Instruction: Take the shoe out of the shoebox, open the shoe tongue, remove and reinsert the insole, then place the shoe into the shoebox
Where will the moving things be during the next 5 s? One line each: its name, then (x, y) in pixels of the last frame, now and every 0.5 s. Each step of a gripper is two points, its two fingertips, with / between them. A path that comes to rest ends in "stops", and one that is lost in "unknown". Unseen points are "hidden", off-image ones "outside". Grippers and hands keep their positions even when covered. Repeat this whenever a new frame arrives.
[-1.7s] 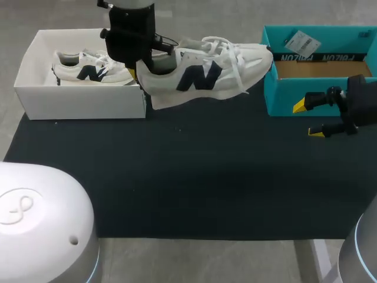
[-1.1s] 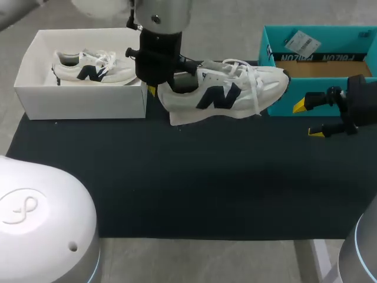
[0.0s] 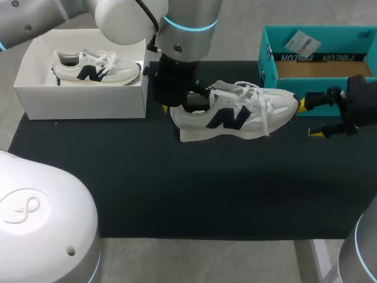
white sneaker: (233, 113) (235, 123) (233, 130) (225, 133) (224, 149) (224, 161) (223, 165) (225, 167) stops
black insole with white logo: (232, 116) (234, 127) (231, 133) (224, 137) (222, 152) (222, 164) (222, 168) (223, 170) stops
robot's left gripper: (173, 111)/(170, 110) (175, 135)/(171, 133) (174, 126)/(170, 125) (169, 130)/(166, 129) (170, 145)/(167, 144) (173, 158)/(170, 157) (174, 161)/(171, 160) (186, 165)/(170, 160) (195, 151)/(164, 152) (191, 140)/(161, 153) (189, 136)/(162, 154)

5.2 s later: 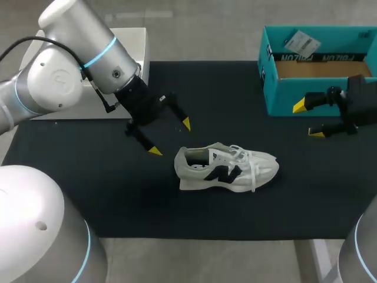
robot's left gripper: (187, 131)/(163, 153) (181, 126)/(166, 154) (169, 137)/(164, 164) (165, 141)/(168, 167) (179, 146)/(178, 171) (185, 154)/(184, 177) (194, 158)/(194, 181) (199, 162)/(198, 181) stops
robot's right gripper: (294, 111)/(307, 131) (294, 111)/(307, 131) (294, 111)/(307, 131) (294, 111)/(307, 131) (294, 111)/(307, 131) (294, 111)/(307, 131) (294, 111)/(307, 131) (294, 111)/(307, 131) (294, 111)/(307, 131) (294, 111)/(307, 131) (281, 113)/(300, 133)

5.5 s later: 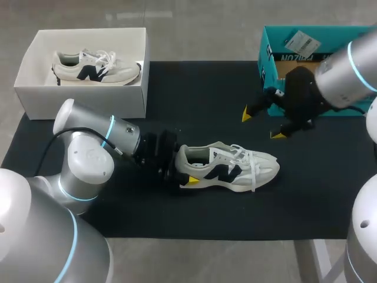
robot's right gripper: (243, 120)/(269, 135) (233, 123)/(263, 136) (216, 140)/(247, 150) (201, 154)/(232, 160) (202, 150)/(233, 157) (208, 152)/(239, 155) (207, 158)/(237, 157) (215, 158)/(245, 156) (229, 151)/(245, 152) (245, 148)/(246, 148) (262, 152)/(263, 152)

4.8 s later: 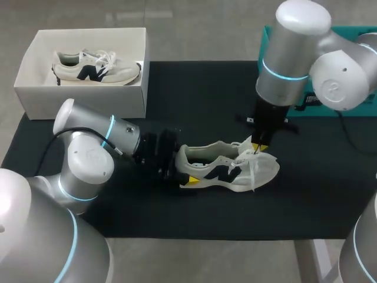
robot's right gripper: (255, 150)/(257, 150) (266, 157)/(267, 157) (261, 160)/(271, 163) (246, 140)/(277, 146) (225, 130)/(256, 127) (227, 134)/(249, 126) (226, 134)/(240, 115) (226, 138)/(232, 113) (217, 141)/(220, 129) (218, 141)/(218, 141) (218, 146)/(218, 145)

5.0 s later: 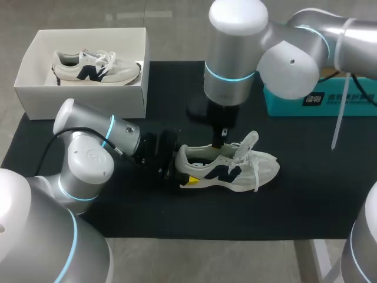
black insole with white logo: (226, 170) (226, 170) (226, 170) (226, 170) (226, 170) (226, 170) (226, 171) (226, 171) (227, 169) (227, 163) (221, 157)
robot's right gripper: (218, 146)/(218, 145) (222, 155)/(222, 155) (218, 170)/(218, 170) (217, 162)/(217, 162) (217, 168)/(217, 168) (217, 170)/(219, 163) (217, 175)/(219, 167) (218, 174)/(219, 172) (225, 165)/(225, 164) (226, 155)/(226, 155) (220, 148)/(220, 147)

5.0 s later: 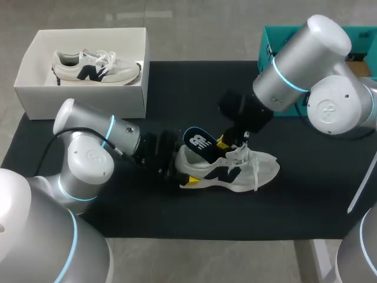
black insole with white logo: (221, 157) (211, 137) (200, 118) (194, 104) (193, 98) (192, 93) (194, 96) (196, 101) (200, 101) (216, 115) (230, 127)
robot's right gripper: (220, 148)/(220, 147) (205, 126)/(205, 126) (195, 101)/(195, 101) (196, 95)/(196, 95) (196, 95)/(196, 95) (196, 83)/(196, 83) (199, 89)/(200, 89) (204, 93)/(204, 92) (208, 90)/(208, 90) (230, 107)/(230, 107) (245, 120)/(245, 120)

